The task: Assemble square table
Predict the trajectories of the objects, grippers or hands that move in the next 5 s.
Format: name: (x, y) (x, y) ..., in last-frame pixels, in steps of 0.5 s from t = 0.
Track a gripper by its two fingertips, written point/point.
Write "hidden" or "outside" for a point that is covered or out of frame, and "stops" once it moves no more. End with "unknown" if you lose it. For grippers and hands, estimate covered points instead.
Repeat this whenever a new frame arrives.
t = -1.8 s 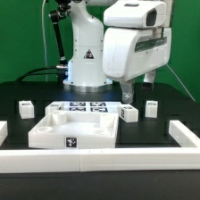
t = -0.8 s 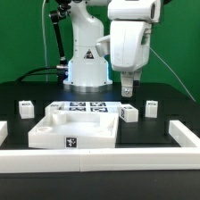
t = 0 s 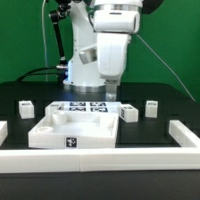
white square tabletop: (76, 129) (76, 129) (76, 129) (76, 129) (75, 130) (74, 130) (74, 131) (79, 132) (87, 133) (99, 134) (114, 136)
gripper: (113, 100)/(115, 94) (102, 104)/(106, 97) (97, 109)/(101, 101) (89, 115)/(94, 107) (89, 123)/(94, 114) (88, 126)/(92, 118) (90, 123)/(90, 122) (90, 123)/(90, 122) (95, 123)/(95, 122) (96, 123)/(96, 122) (111, 126)/(111, 125)

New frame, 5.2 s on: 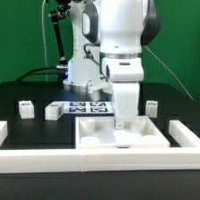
white square tabletop: (119, 137) (141, 139) stops
gripper: (119, 127)/(119, 126) (138, 129)/(137, 128) (139, 131)/(137, 127) (141, 134)/(135, 124) (143, 121)/(140, 112) (148, 108)/(147, 101) (143, 108)/(151, 101) (141, 106)/(159, 101) (138, 105)/(163, 102) (141, 104)/(168, 103) (140, 105)/(167, 104)

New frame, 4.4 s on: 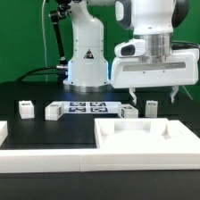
white table leg: (152, 109) (152, 109) (152, 109) (152, 109) (152, 109) (152, 109) (152, 109) (153, 109) (153, 109) (150, 98) (150, 93)
gripper: (141, 105)/(168, 103) (140, 105)/(167, 104) (136, 104)/(163, 104) (139, 103)/(165, 104) (138, 103)/(163, 104) (141, 105)/(167, 106) (142, 108)/(167, 109) (146, 109)/(161, 110) (148, 110)/(159, 110) (146, 98)/(158, 98) (145, 95)/(157, 95)

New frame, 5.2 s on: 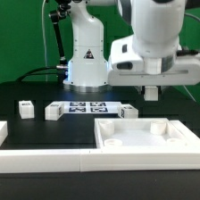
white table leg: (151, 93) (154, 92) (158, 91) (161, 91) (158, 88) (156, 87) (158, 92) (159, 97) (166, 103) (167, 105) (173, 108)
gripper: (145, 93)/(158, 93) (150, 88)/(163, 88) (151, 85)/(165, 83) (156, 88)/(169, 86) (148, 77)/(162, 76) (146, 81)/(161, 79) (149, 85)/(165, 83) (150, 86)/(166, 85) (158, 92)/(174, 91) (158, 94)/(174, 93) (167, 99)/(182, 97)

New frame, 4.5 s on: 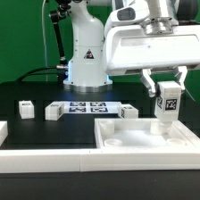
white table leg: (167, 105) (173, 108) (177, 113) (180, 117) (178, 121) (179, 124) stops
gripper: (158, 94)/(174, 93) (167, 99)/(182, 97) (170, 101)/(186, 100) (172, 106)/(187, 104) (171, 110)/(186, 109) (172, 113)/(187, 112) (167, 115)/(191, 113) (162, 115)/(196, 112) (164, 105)/(198, 101) (166, 110)/(198, 104) (165, 115)/(198, 107)

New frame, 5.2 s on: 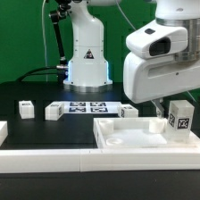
gripper: (167, 116)/outside (169, 116)/(196, 108) (173, 114)/(189, 110) (168, 112)/(185, 111) (171, 112)/(188, 113) (174, 111)/(189, 114) (165, 110)/(198, 115) (165, 113)/outside (164, 116)/(198, 111) (168, 118)/(195, 109) (172, 117)/(190, 110)

